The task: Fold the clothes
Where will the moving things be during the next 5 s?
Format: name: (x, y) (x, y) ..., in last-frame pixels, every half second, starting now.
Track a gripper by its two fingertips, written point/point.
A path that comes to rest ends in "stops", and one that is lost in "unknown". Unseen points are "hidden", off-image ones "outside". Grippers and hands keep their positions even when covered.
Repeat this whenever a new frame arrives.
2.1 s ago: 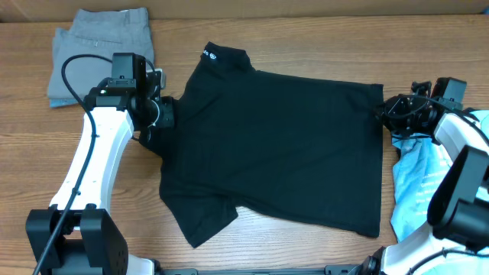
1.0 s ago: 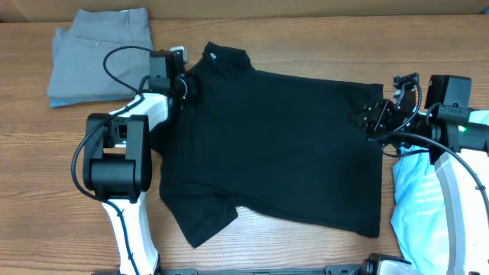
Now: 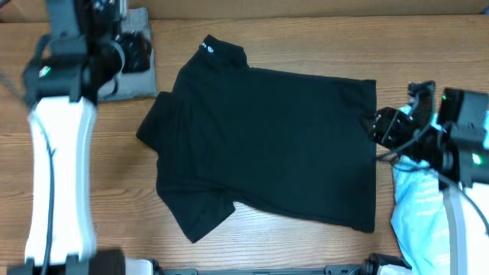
robot's left gripper: (128, 53)/(146, 50) (160, 140)/(177, 139) (199, 203)/(217, 208) (194, 229)/(214, 234) (195, 235)/(205, 237) (198, 237)/(198, 238) (186, 214)/(187, 214) (183, 194)/(183, 194) (177, 191)/(177, 191) stops
robot's right gripper: (359, 123)/(370, 128) (369, 143)/(387, 157) (371, 143)/(389, 160) (371, 143)/(390, 159) (372, 143)/(390, 159) (371, 143)/(389, 159) (392, 153)/(408, 174) (366, 195)/(376, 211) (357, 219)/(363, 230) (357, 226)/(361, 234) (356, 226)/(358, 230)

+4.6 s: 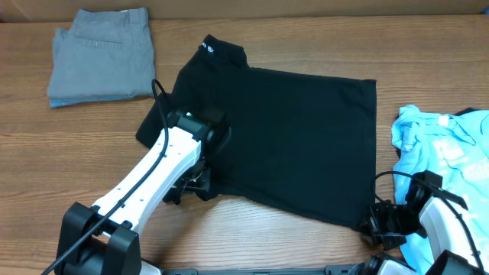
black t-shirt: (262, 138) (262, 137) (262, 133) (261, 128) (262, 122) stops
robot's left gripper: (177, 190)/(177, 190) (176, 191)/(176, 191) (168, 196)/(168, 196) (177, 170)/(177, 170) (181, 142)/(181, 142) (175, 130)/(178, 131) (154, 134)/(179, 140) (194, 144)/(210, 147) (205, 145)/(216, 147) (202, 128)/(218, 131) (212, 135)/(212, 135)
robot's right gripper: (357, 228)/(360, 236) (357, 227)/(357, 228) (371, 211)/(371, 211) (373, 177)/(374, 177) (367, 154)/(367, 154) (367, 140)/(370, 144) (360, 134)/(367, 146) (355, 142)/(363, 155) stops

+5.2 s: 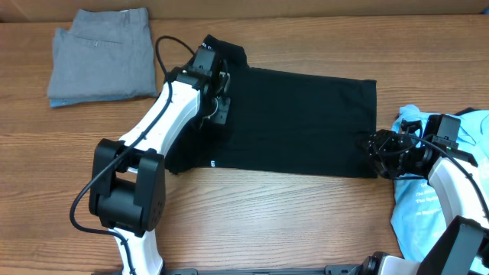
robot's left gripper: (215, 117)/(215, 117) (202, 129)/(215, 132) (214, 133)/(214, 133) (219, 113)/(220, 113) (209, 119)/(221, 122) (210, 123)/(223, 126) (216, 127)/(216, 127) (223, 111)/(223, 111) (217, 112)/(237, 119) (174, 106)/(191, 108) (179, 111)/(194, 112)

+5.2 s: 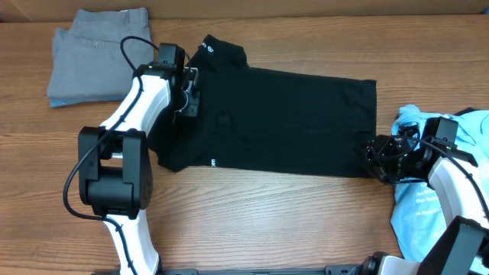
robot's left gripper: (184, 111)/(192, 112) (189, 109)/(190, 109) (182, 91)/(197, 93) (164, 126)/(175, 127) (158, 149)/(169, 148) (154, 152)/(164, 151) (169, 145)/(178, 143) (165, 133)/(165, 133) (157, 127)/(169, 125) (156, 138)/(170, 136) (159, 150)/(170, 148)
robot's right gripper: (353, 150)/(362, 164) (353, 150)/(362, 164) (353, 149)/(362, 163) (355, 148)/(366, 162) (358, 148)/(371, 164) (358, 148)/(372, 166) (359, 148)/(374, 166) (364, 152)/(376, 165) (364, 160)/(374, 171) (370, 168)/(375, 174) (376, 171)/(376, 171)

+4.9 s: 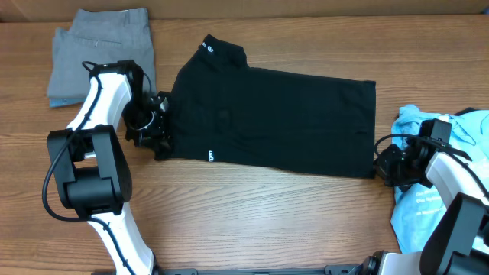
robot's left gripper: (158, 149)/(171, 146) (159, 145)/(159, 145) (150, 144)/(160, 143) (151, 134)/(167, 132) (157, 131)/(174, 130) (164, 130)/(177, 129) (207, 103)/(224, 108) (224, 119)/(229, 121) (227, 111)/(229, 112) (219, 115)/(232, 118) (217, 103)/(233, 107)
robot's right gripper: (374, 171)/(374, 171) (377, 171)/(377, 171) (375, 167)/(381, 175) (361, 153)/(369, 160) (371, 166)/(371, 166) (380, 176)/(380, 176) (382, 174)/(382, 174) (382, 174)/(382, 174) (382, 175)/(382, 175) (379, 158)/(387, 166) (373, 129)/(383, 137)

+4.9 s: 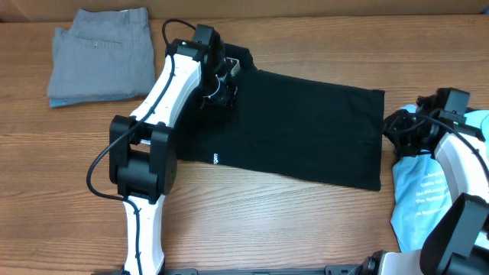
robot's left gripper: (218, 103)/(233, 106) (217, 108)/(233, 112) (218, 109)/(233, 112) (228, 110)/(228, 110) (221, 113)/(229, 115) (183, 93)/(196, 94) (123, 98)/(148, 94) (141, 134)/(162, 129) (144, 158)/(166, 150) (159, 165)/(177, 156) (168, 161)/(168, 161)
robot's right gripper: (376, 127)/(386, 135) (368, 139)/(374, 144) (378, 141)/(378, 141) (387, 136)/(387, 137) (385, 132)/(396, 143) (388, 128)/(397, 137) (388, 144)/(403, 159) (362, 179)/(372, 194) (363, 179)/(365, 182) stops

